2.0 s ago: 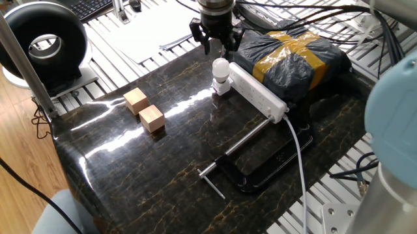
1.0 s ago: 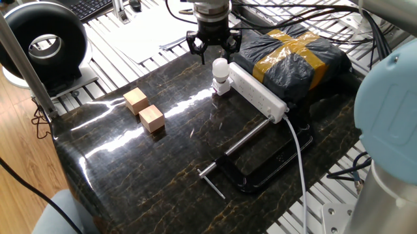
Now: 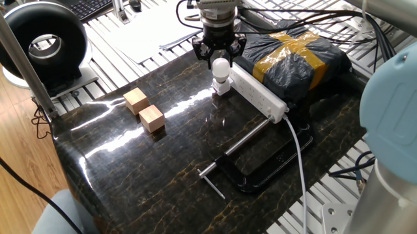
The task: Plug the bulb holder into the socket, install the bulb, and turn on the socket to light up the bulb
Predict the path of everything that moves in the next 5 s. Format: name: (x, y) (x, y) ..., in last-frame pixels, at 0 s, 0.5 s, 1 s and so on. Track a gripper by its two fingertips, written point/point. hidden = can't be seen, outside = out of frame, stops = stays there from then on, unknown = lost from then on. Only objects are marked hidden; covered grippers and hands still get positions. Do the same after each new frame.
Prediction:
gripper: (229, 66)/(210, 67) (228, 67)/(211, 68) (222, 68)/(215, 69) (218, 68)/(217, 68) (221, 66)/(220, 66) (222, 65)/(221, 65) stops

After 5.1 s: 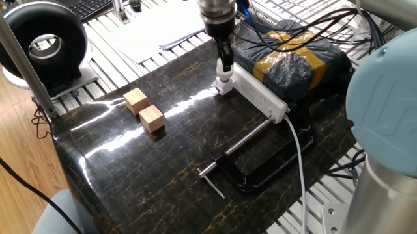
gripper: (224, 66)/(224, 66) (225, 65)/(225, 65) (225, 65)/(225, 65) (223, 66)/(223, 66) (221, 65)/(222, 65) (216, 68)/(221, 61) (214, 69)/(221, 56) (212, 69)/(218, 54) (214, 65)/(211, 49) (223, 63)/(204, 48) (228, 64)/(205, 56)

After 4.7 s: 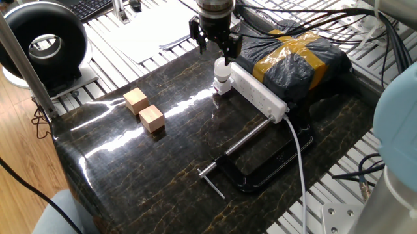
gripper: (226, 64)/(204, 54) (231, 63)/(208, 58) (231, 62)/(210, 61) (229, 66)/(210, 66) (229, 70)/(213, 70) (226, 71)/(214, 71) (224, 70)/(218, 69) (223, 68)/(219, 67) stops

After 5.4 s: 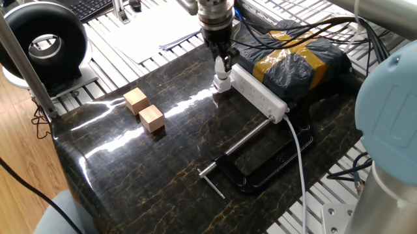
gripper: (222, 66)/(222, 65) (221, 68)/(221, 68) (221, 70)/(221, 69) (220, 71)/(220, 71) (220, 70)/(220, 70) (219, 71)/(219, 71) (218, 73)/(219, 71) (214, 74)/(221, 63) (215, 72)/(222, 56) (213, 73)/(215, 57) (218, 69)/(210, 53)

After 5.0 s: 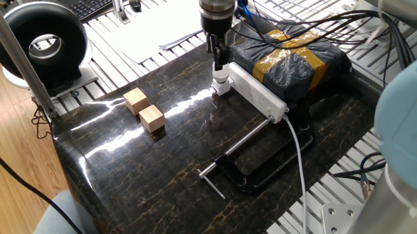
gripper: (218, 69)/(211, 53) (229, 68)/(212, 56) (231, 68)/(210, 59) (228, 72)/(210, 66) (228, 73)/(210, 68) (229, 71)/(211, 67) (227, 71)/(213, 68) (224, 71)/(216, 69) (222, 73)/(215, 70) (222, 72)/(215, 70) (224, 71)/(218, 68)

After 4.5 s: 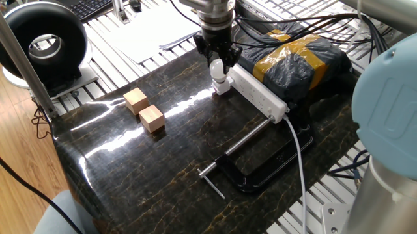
gripper: (222, 72)/(216, 70) (224, 71)/(218, 68) (223, 71)/(218, 67) (223, 69)/(221, 67) (221, 68)/(219, 65) (220, 68)/(219, 65) (219, 68)/(218, 66) (220, 68)/(220, 66) (219, 69)/(219, 66) (218, 74)/(219, 60) (221, 74)/(219, 57)

